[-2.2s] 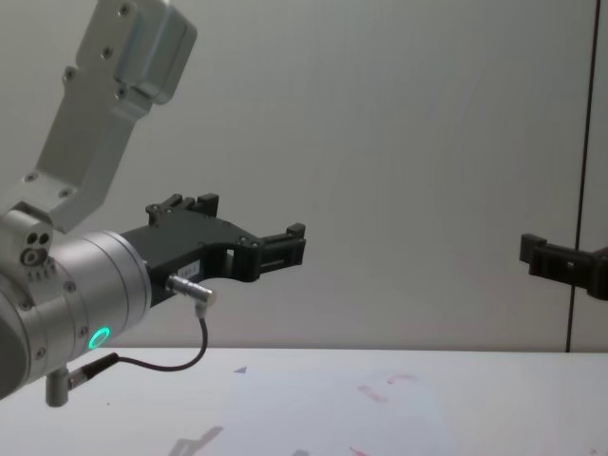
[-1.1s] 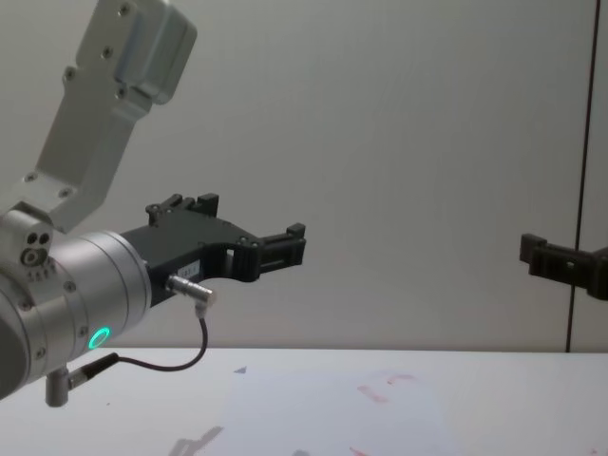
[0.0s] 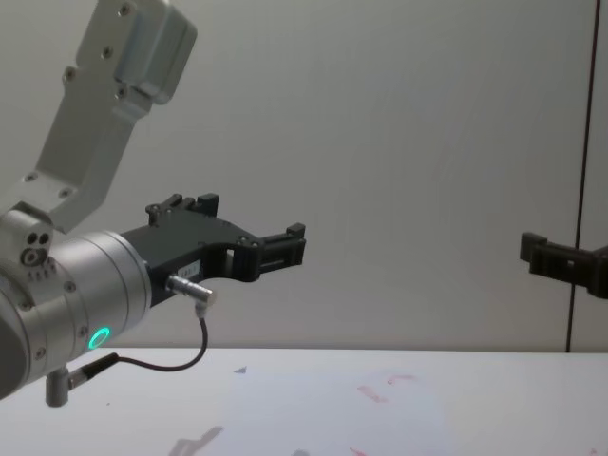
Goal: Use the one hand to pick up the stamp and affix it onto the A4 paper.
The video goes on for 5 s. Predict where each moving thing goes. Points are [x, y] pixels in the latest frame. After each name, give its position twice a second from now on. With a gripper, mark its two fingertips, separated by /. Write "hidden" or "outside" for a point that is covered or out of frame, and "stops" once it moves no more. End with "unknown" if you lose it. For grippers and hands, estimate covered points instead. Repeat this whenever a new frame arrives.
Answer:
wooden stamp: hidden hidden hidden hidden hidden hidden hidden hidden hidden [580, 336] [521, 361]
right gripper: [527, 245]/[606, 224] outside outside outside outside outside outside outside outside [569, 351]/[594, 342] [510, 374]/[535, 365]

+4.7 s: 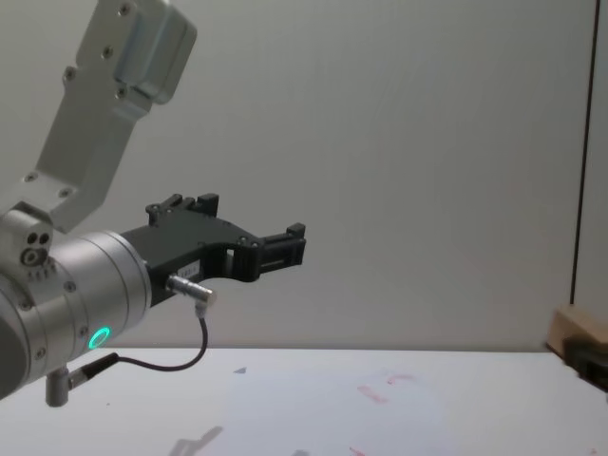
wooden stamp: [580, 336] [482, 377] [434, 433] [419, 451] [421, 453] [426, 453] [413, 427] [401, 332] [500, 334] [560, 335] hidden
white A4 paper: [334, 416] [334, 416] [334, 416] [334, 416] [341, 416] [349, 415] stops
right gripper: [569, 351]/[594, 342] [470, 389]/[496, 380] [424, 444]/[450, 437] [416, 454]/[444, 454] [423, 454]/[450, 454] [432, 454]/[459, 454] [402, 441]/[428, 430] [390, 343]/[417, 335] [490, 345]/[516, 338] [549, 347]/[575, 339] outside

